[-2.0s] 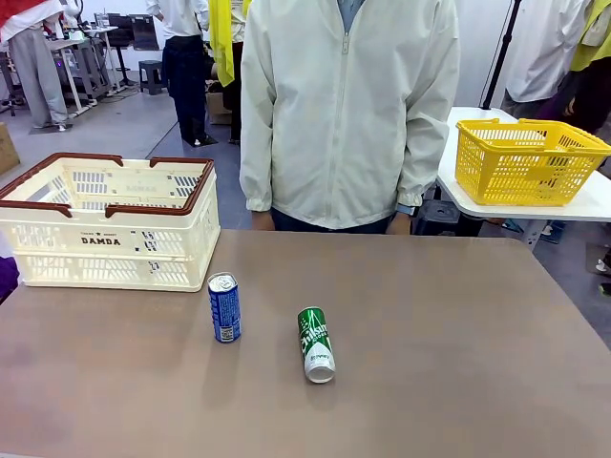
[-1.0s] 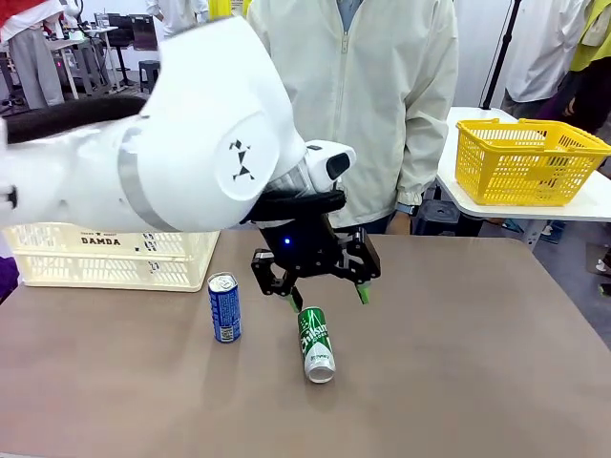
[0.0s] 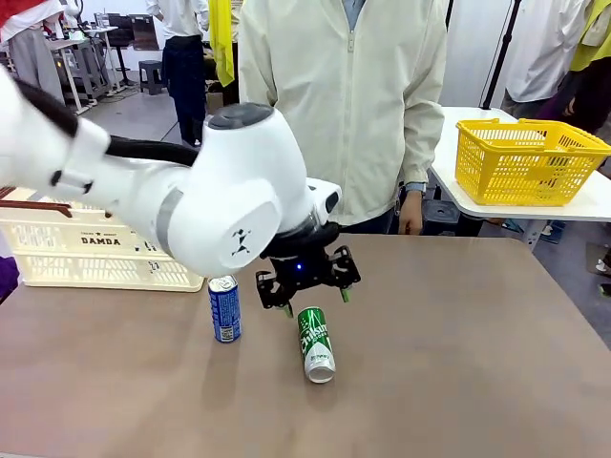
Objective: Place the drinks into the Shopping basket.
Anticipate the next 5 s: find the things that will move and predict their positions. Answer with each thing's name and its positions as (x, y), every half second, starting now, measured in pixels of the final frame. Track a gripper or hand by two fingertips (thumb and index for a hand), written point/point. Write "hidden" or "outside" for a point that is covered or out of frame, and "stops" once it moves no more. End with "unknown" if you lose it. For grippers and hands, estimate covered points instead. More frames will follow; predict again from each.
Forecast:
green and white soda can: (316, 344) (316, 344) (320, 345) (315, 329) (278, 245) (242, 161) (107, 135) (127, 132) (153, 154) (169, 197) (171, 212)
hand on the right: (401, 231)/(409, 239) (436, 187)/(438, 199) (421, 203)/(423, 214) (408, 217)/(411, 226) (407, 222)/(410, 230) (406, 227)/(410, 234) (443, 141)/(438, 160) (555, 144)/(576, 144) (536, 160)/(553, 164) (533, 161)/(549, 165) (552, 140)/(569, 134)
robot's left gripper: (345, 298)/(294, 312) (344, 324)/(297, 329) (346, 345)/(301, 347) (335, 347)/(308, 348) (335, 321)/(307, 322) (258, 156)/(225, 158) (133, 134)/(101, 141) (151, 132)/(120, 136) (177, 162)/(154, 160) (185, 203)/(163, 202) (185, 213)/(163, 213)

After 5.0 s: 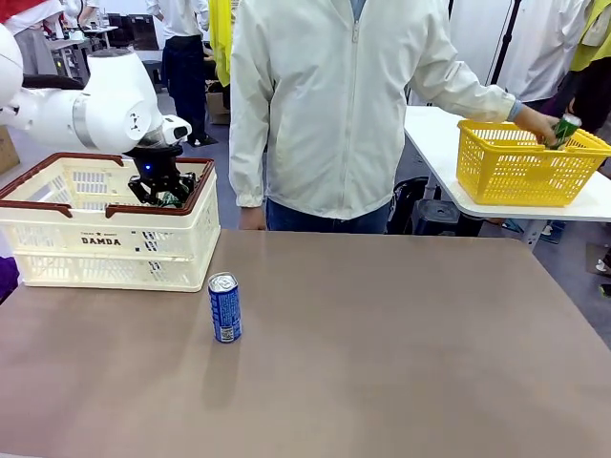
green and white soda can: (171, 212) (167, 247) stops
green and white soda can: (560, 137) (583, 84) (514, 152) (465, 224) (466, 317) (491, 350) stops
hand on the left: (263, 232)/(256, 240) (263, 233)/(256, 242) (258, 232)/(251, 242) (251, 229)/(244, 235) (255, 219)/(250, 228) (265, 212)/(261, 222) (258, 223)/(254, 230) (243, 232)/(237, 240) stops
hand on the right: (552, 140)/(569, 134) (581, 85)/(595, 88) (503, 151)/(523, 166) (450, 220)/(469, 245) (446, 310)/(474, 343) (467, 352)/(500, 382) (401, 281)/(420, 297) (386, 235)/(396, 246) (359, 234)/(367, 244) (354, 235)/(361, 245) (359, 236)/(366, 246)
robot's left gripper: (185, 213)/(163, 213) (188, 210)/(160, 210) (181, 176)/(143, 176) (117, 100)/(85, 113) outside outside/(3, 243) outside outside/(1, 235) (149, 197)/(126, 207) (220, 239)/(174, 235) (221, 239)/(175, 237)

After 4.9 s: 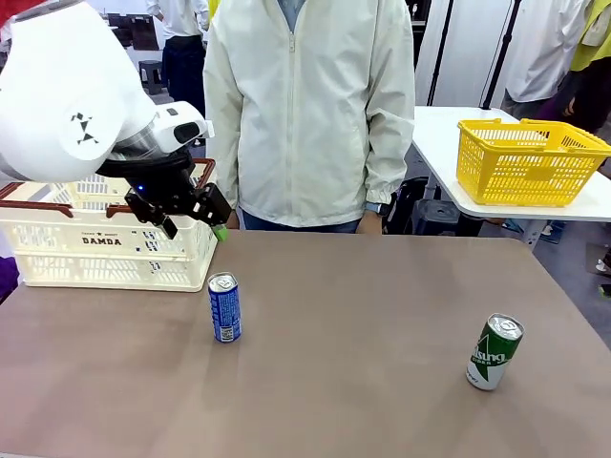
blue drink can: (224, 307) (224, 307) (224, 307) (224, 307) (224, 304) (223, 302) (190, 236) (89, 146) (91, 160) (99, 173) (101, 209)
hand on the left: (238, 233)/(232, 241) (247, 234)/(241, 243) (268, 237)/(262, 246) stops
hand on the right: (358, 236)/(365, 246) (364, 237)/(371, 247) (386, 239)/(392, 249) stops
robot's left gripper: (221, 237)/(176, 234) (223, 258)/(174, 265) (240, 279)/(191, 286) (248, 297)/(200, 301) (245, 297)/(207, 300) (239, 298)/(211, 301) (209, 228)/(177, 229) (87, 115)/(55, 120) (103, 151)/(78, 162) (106, 155)/(81, 165) (114, 207)/(89, 207)

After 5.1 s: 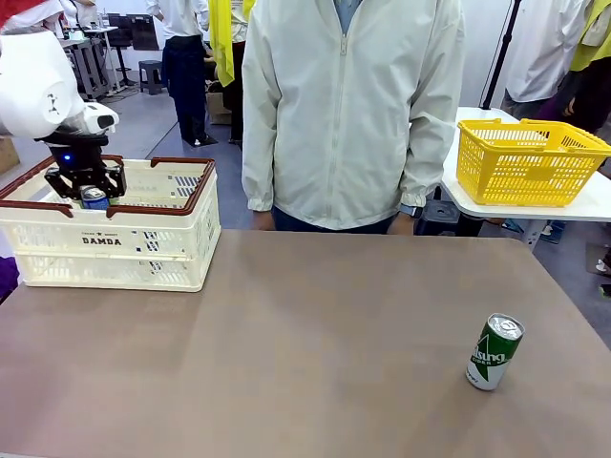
blue drink can: (101, 218) (102, 224) (103, 231) stops
hand on the left: (273, 237)/(266, 246) (273, 237)/(266, 247) (273, 238)/(266, 247) (272, 237)/(266, 246) (271, 236)/(265, 245) (270, 235)/(264, 244) (287, 168)/(280, 174) (308, 84)/(301, 87) (329, 0)/(322, 0) (291, 159)/(299, 173) (273, 218)/(269, 228)
robot's left gripper: (112, 209)/(86, 209) (112, 214)/(87, 215) (115, 205)/(76, 208) (103, 154)/(71, 171) outside outside outside stops
robot's right gripper: (600, 289)/outside (600, 289)/outside (600, 289)/outside (600, 289)/outside (600, 289)/outside (600, 289)/outside (600, 289)/outside (608, 312)/(602, 270) (589, 313)/(539, 306) (584, 318)/(528, 317) (551, 341)/(491, 336)

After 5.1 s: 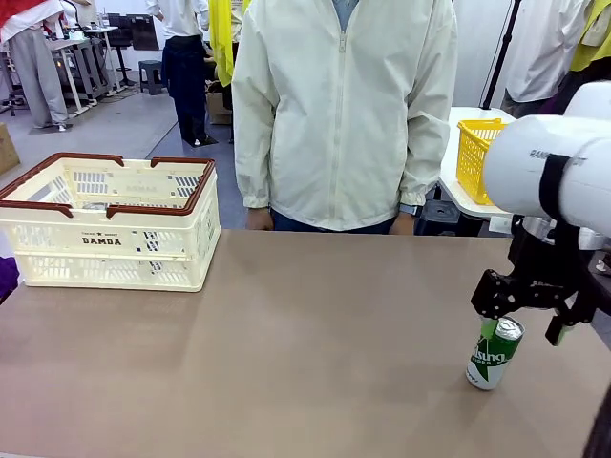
green and white soda can: (495, 352) (495, 352) (495, 352) (491, 352) (493, 350) (459, 288) (348, 273) (296, 305) (288, 310) stops
hand on the left: (269, 230)/(264, 239) (287, 236)/(281, 245) (305, 232)/(298, 241) (308, 230)/(301, 240) (300, 228)/(293, 236) (271, 225)/(266, 231) (254, 220)/(248, 226) outside outside (267, 226)/(262, 233) (266, 226)/(260, 233)
hand on the right: (390, 237)/(397, 247) (401, 236)/(408, 246) (411, 235)/(417, 245) (408, 234)/(415, 244) (402, 234)/(408, 243) (372, 230)/(379, 239) outside (363, 225)/(368, 231) (368, 220)/(372, 228) stops
robot's right gripper: (546, 343)/(486, 335) (525, 354)/(470, 344) (523, 354)/(467, 343) (511, 354)/(476, 347) (511, 353)/(477, 346) (491, 285)/(458, 284) (326, 271)/(296, 279) (302, 303)/(276, 315) (304, 298)/(274, 311) (309, 280)/(265, 297) (425, 241)/(380, 236)

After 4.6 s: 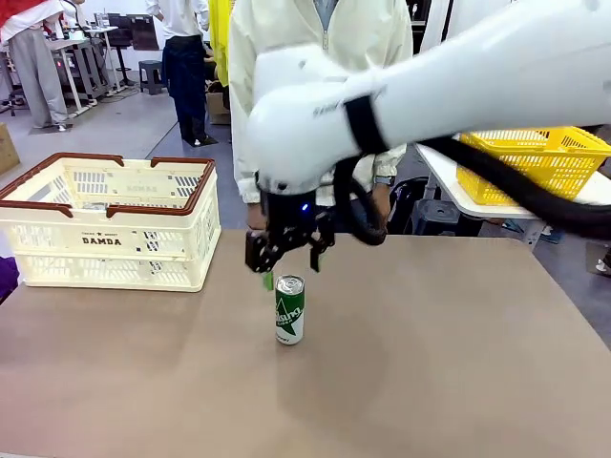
hand on the right: (370, 219)/(373, 229) (368, 221)/(372, 230) (366, 223)/(371, 232) (365, 225)/(370, 233) (365, 225)/(370, 233) (365, 225)/(370, 233) (366, 225)/(372, 233) (366, 225)/(371, 233) (363, 225)/(369, 233) (359, 226)/(364, 234) (355, 228)/(362, 237)
robot's left gripper: outside outside outside outside outside (220, 162)/(182, 197) (306, 236)/(255, 240) (296, 241)/(245, 242) (305, 259)/(254, 259) (312, 292)/(263, 292) (316, 297)/(269, 297)
robot's right gripper: (315, 272)/(269, 288) (469, 242)/(430, 225) outside outside outside stops

